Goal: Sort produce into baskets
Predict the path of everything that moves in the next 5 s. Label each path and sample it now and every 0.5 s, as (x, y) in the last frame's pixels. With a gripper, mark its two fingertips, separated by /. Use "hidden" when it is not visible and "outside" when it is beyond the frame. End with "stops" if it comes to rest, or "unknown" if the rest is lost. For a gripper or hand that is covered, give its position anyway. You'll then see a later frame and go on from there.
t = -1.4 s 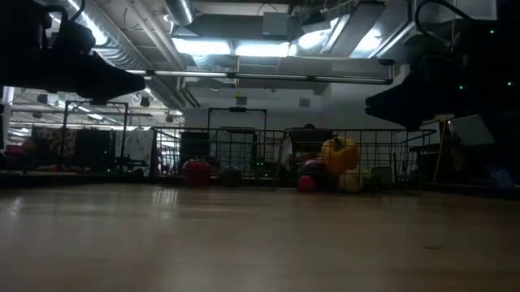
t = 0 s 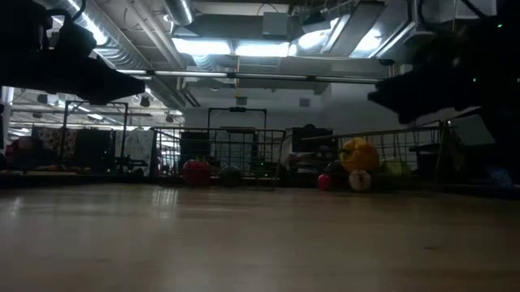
black wire basket: (374, 159) (374, 159) (374, 159) (374, 159) (374, 159) (373, 159) (352, 160) stops
black wire basket: (219, 157) (219, 157) (219, 157) (219, 157) (219, 157) (219, 157) (212, 157) (206, 157) stops
yellow bell pepper: (359, 157) (359, 157) (359, 157) (359, 157) (359, 157) (358, 157) (335, 155) stops
small red fruit: (325, 182) (325, 182) (324, 182) (324, 182) (324, 182) (324, 182) (299, 182) stops
white garlic bulb: (360, 180) (360, 180) (359, 180) (359, 180) (359, 180) (358, 181) (342, 180) stops
dark purple vegetable: (339, 174) (339, 174) (339, 174) (339, 174) (339, 174) (338, 174) (313, 172) stops
light green vegetable: (392, 172) (392, 172) (392, 172) (392, 172) (392, 172) (391, 172) (364, 176) stops
dark green avocado: (231, 176) (231, 176) (231, 176) (231, 176) (231, 176) (231, 176) (227, 176) (220, 175) stops
right gripper: (375, 85)/(368, 97) (377, 83)/(374, 92) (379, 80)/(380, 88) (378, 92)/(380, 98) (364, 119)/(366, 123) (354, 134)/(357, 136) (353, 135)/(356, 137) (355, 131)/(358, 133) (356, 125)/(359, 127) outside outside

